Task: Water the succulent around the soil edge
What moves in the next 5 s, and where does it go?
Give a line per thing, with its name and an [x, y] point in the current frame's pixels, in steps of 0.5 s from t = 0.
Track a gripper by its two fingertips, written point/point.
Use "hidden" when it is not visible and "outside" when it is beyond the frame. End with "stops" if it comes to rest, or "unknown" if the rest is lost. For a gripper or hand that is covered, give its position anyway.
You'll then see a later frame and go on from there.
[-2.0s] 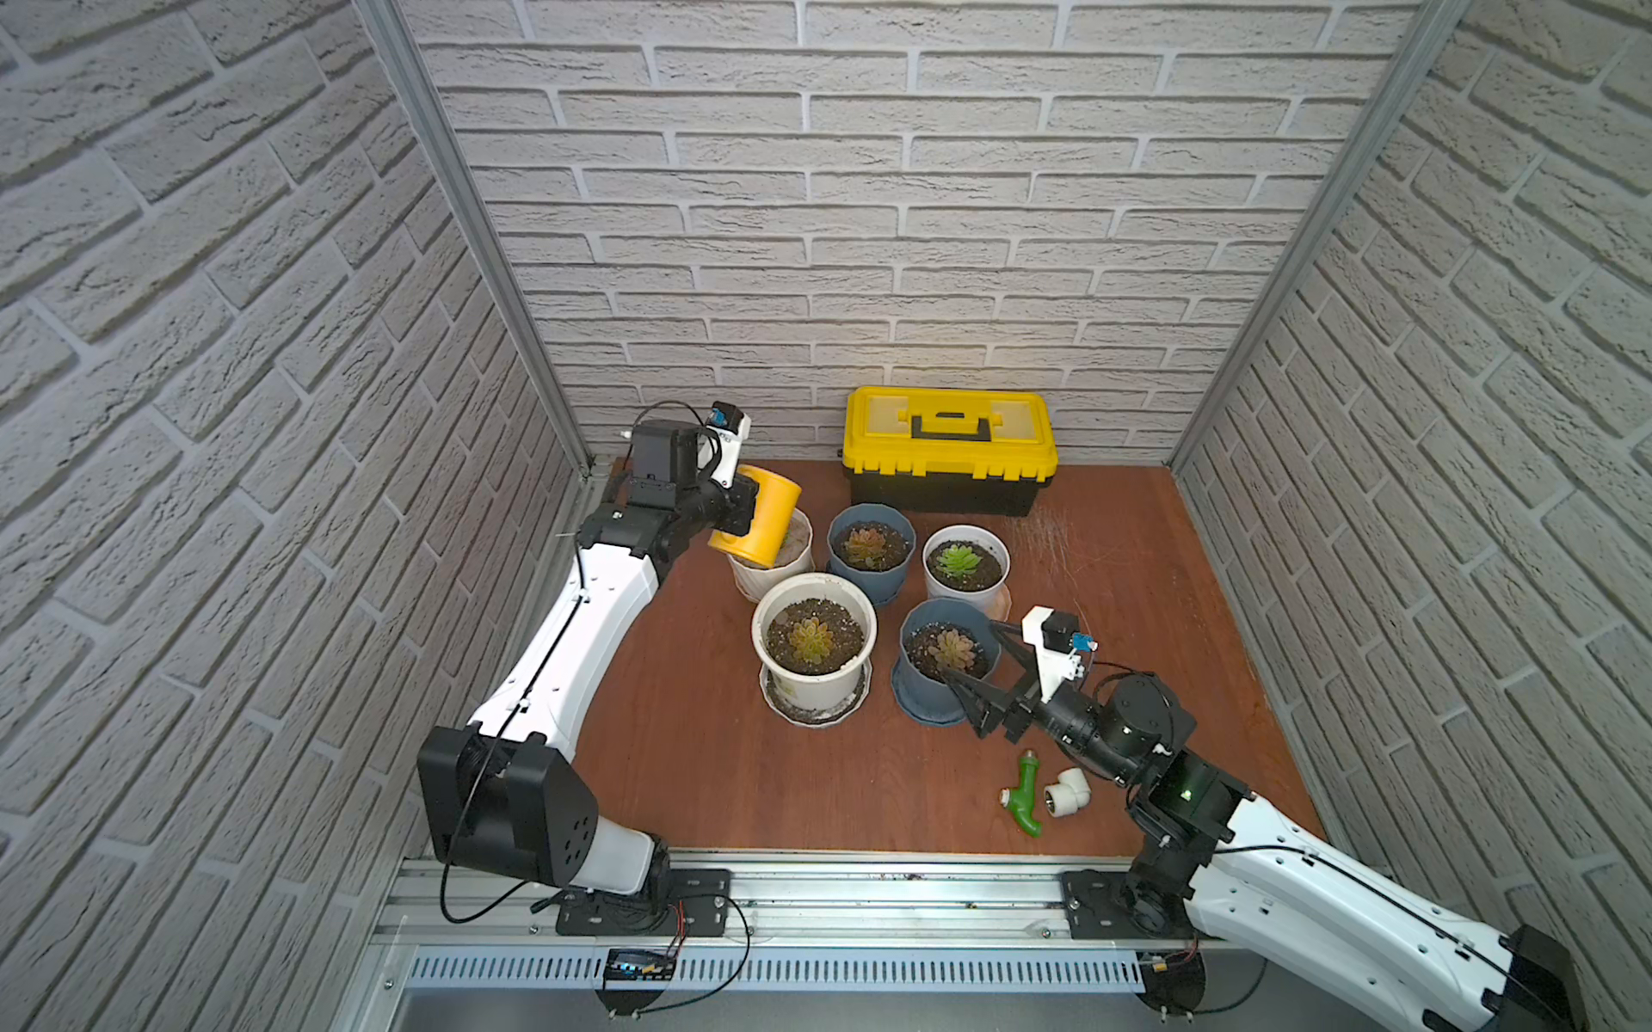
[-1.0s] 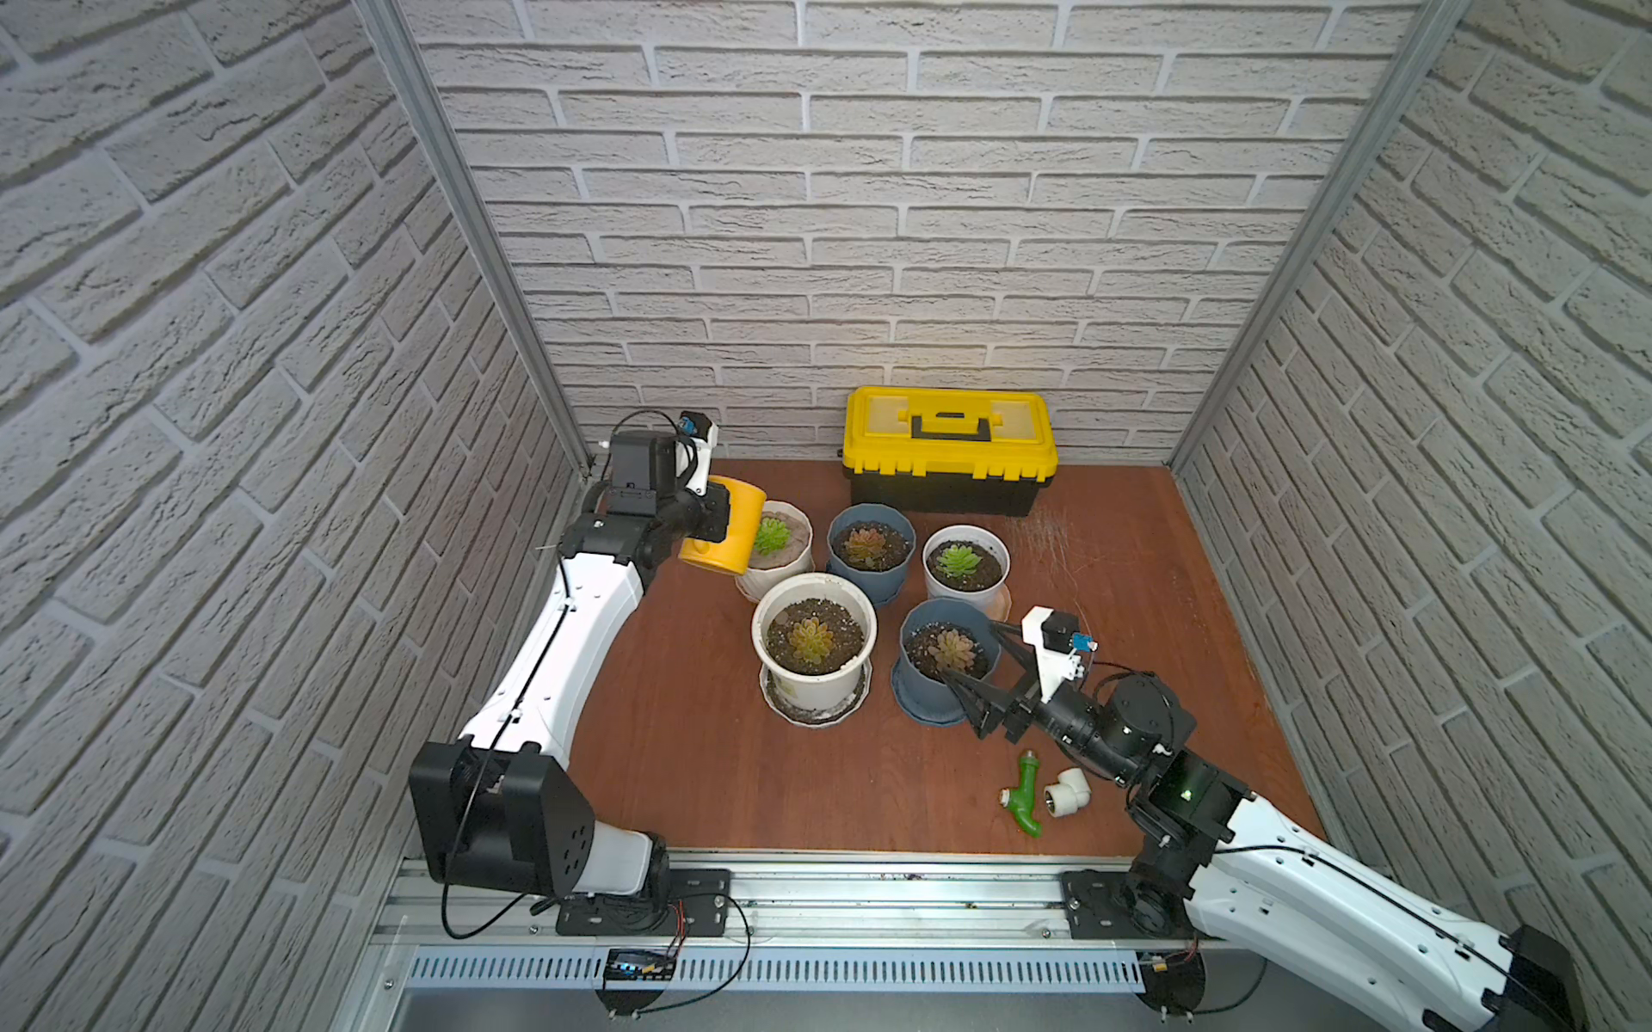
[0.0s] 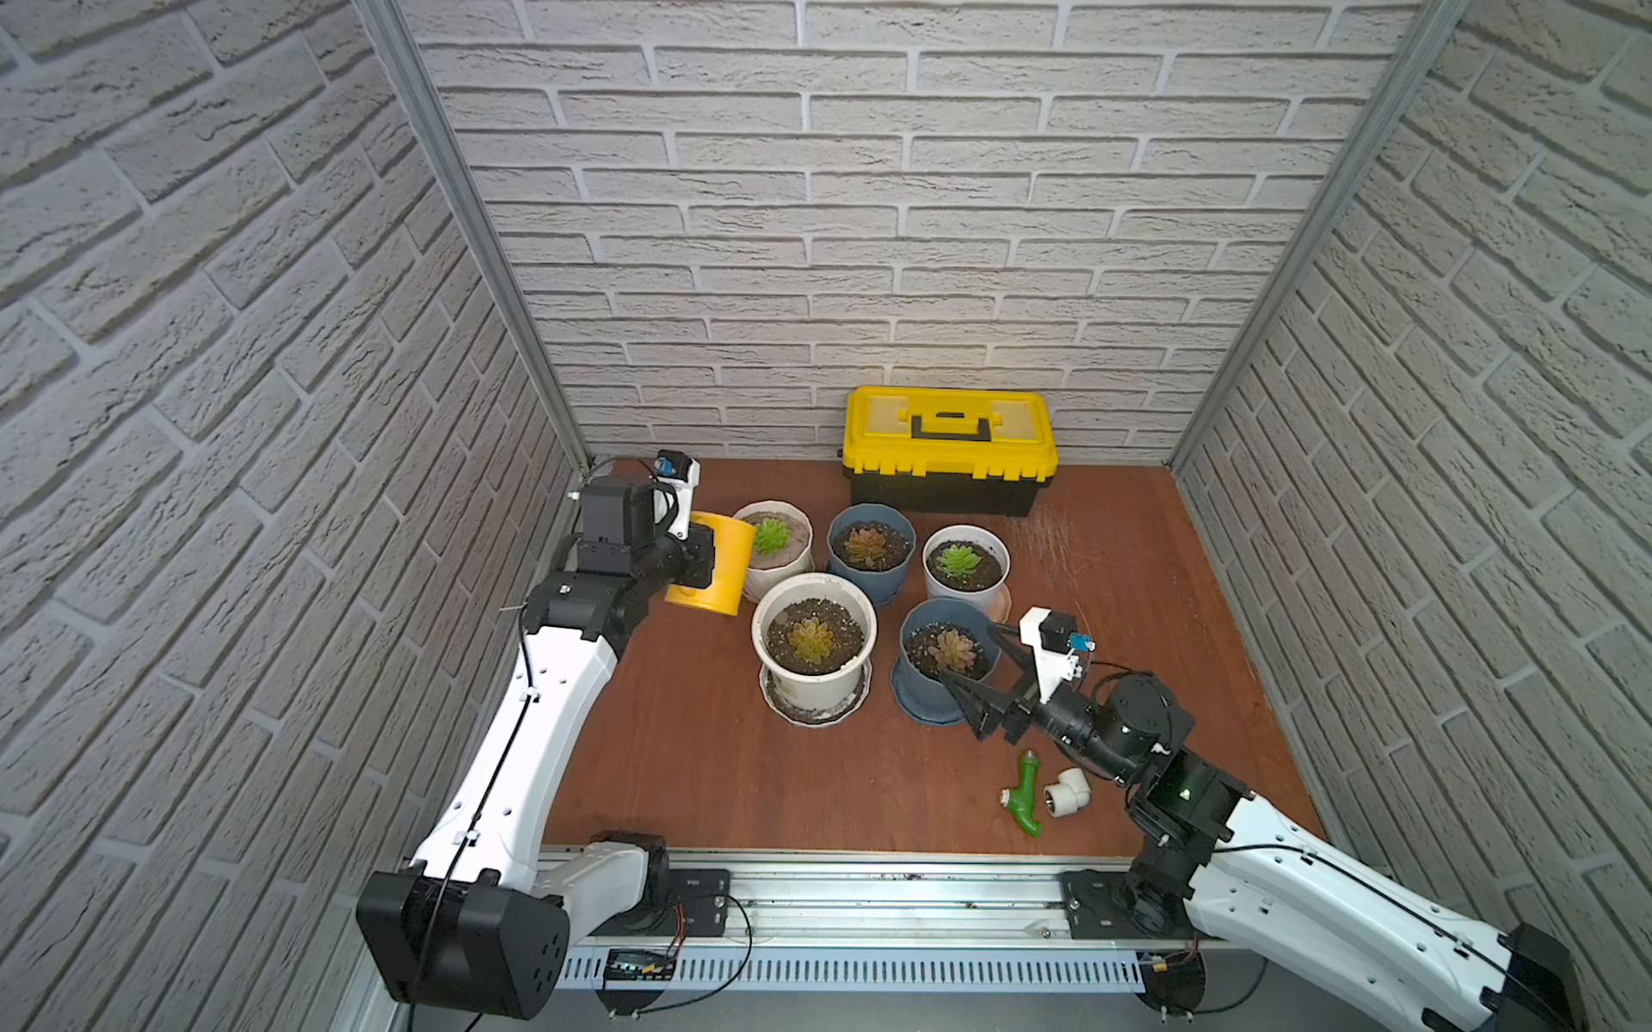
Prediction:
yellow watering can: [710, 562] [728, 568] [752, 553] [767, 531] [756, 520] [735, 530] [715, 539] [693, 546] [666, 535] [656, 508] [661, 501]
robot's left gripper: [697, 532]/[711, 534] [716, 538]/[729, 541] [742, 523]/[754, 526] [759, 500]/[772, 503] [752, 485]/[765, 488] [722, 489]/[735, 491] [700, 514]/[713, 515] [668, 530]/[682, 530] [621, 533]/[633, 529] [635, 498]/[647, 496] [645, 488]/[657, 487]

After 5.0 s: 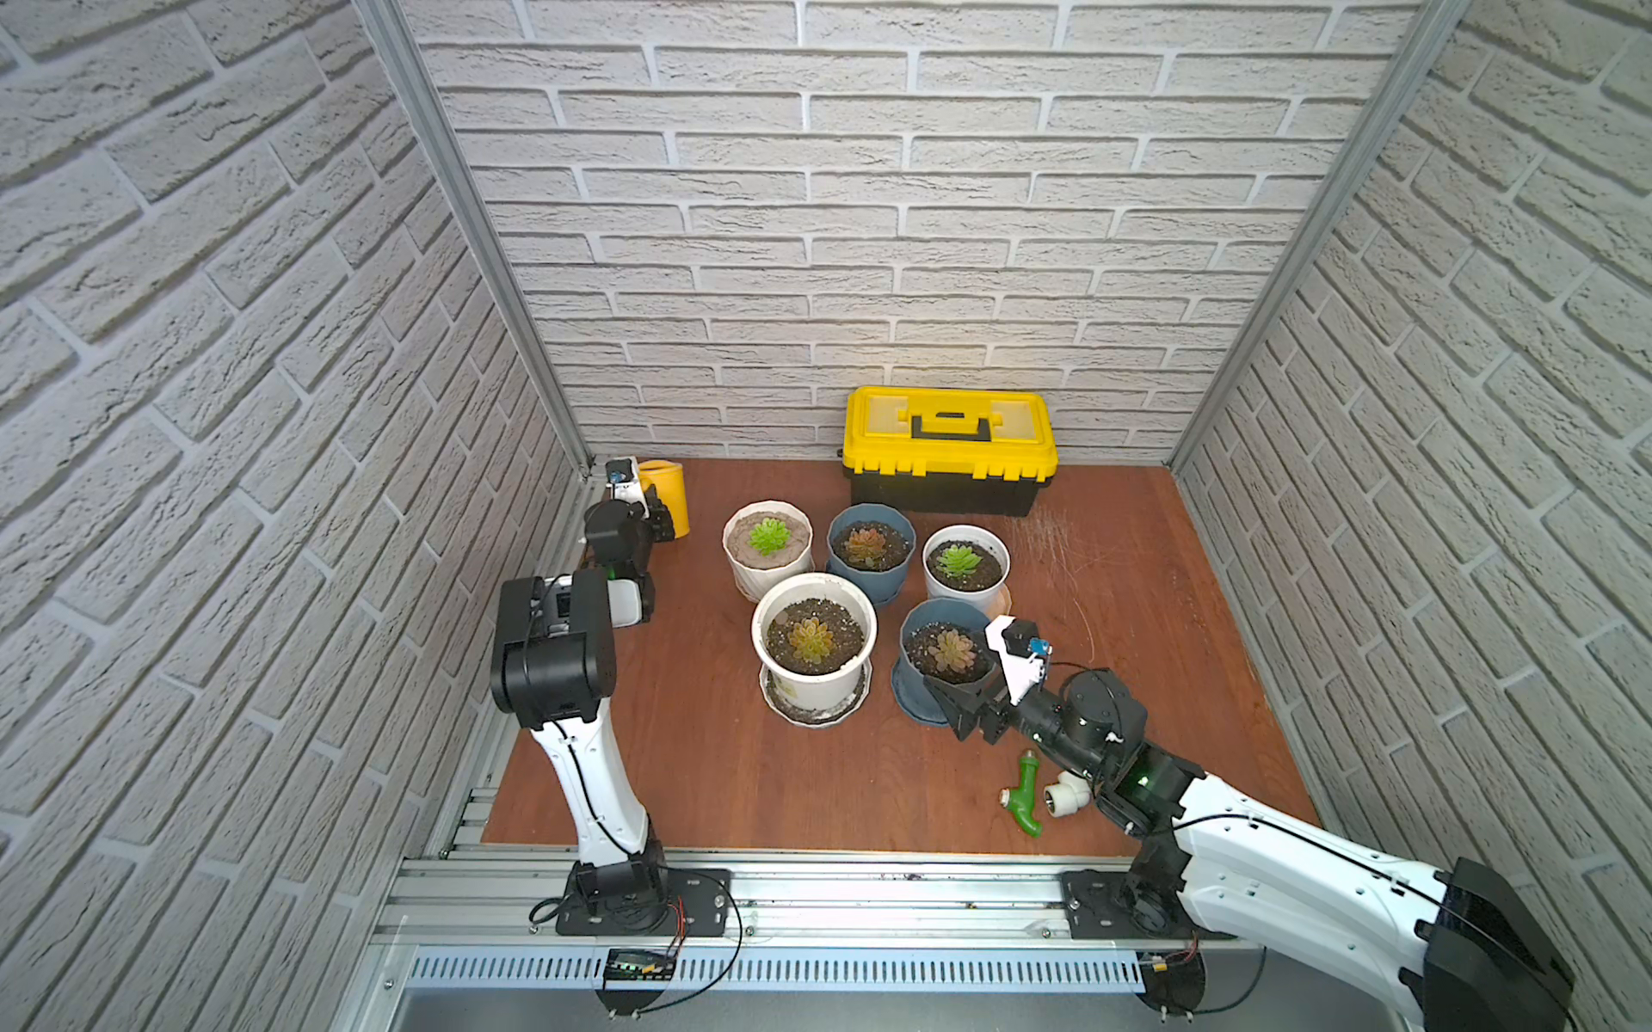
robot's left gripper: [645, 488]/[657, 487] [653, 528]/[672, 527] [627, 545]/[686, 539] [631, 576]/[694, 576] [653, 625]/[715, 632] [635, 593]/[698, 593] stops
robot's right gripper: [926, 675]/[972, 634] [927, 675]/[972, 634] [927, 674]/[972, 634] [938, 666]/[988, 631] [943, 663]/[994, 629] [1067, 626]/[1142, 639] [1095, 615]/[1161, 631] [1055, 583]/[1117, 584] stops

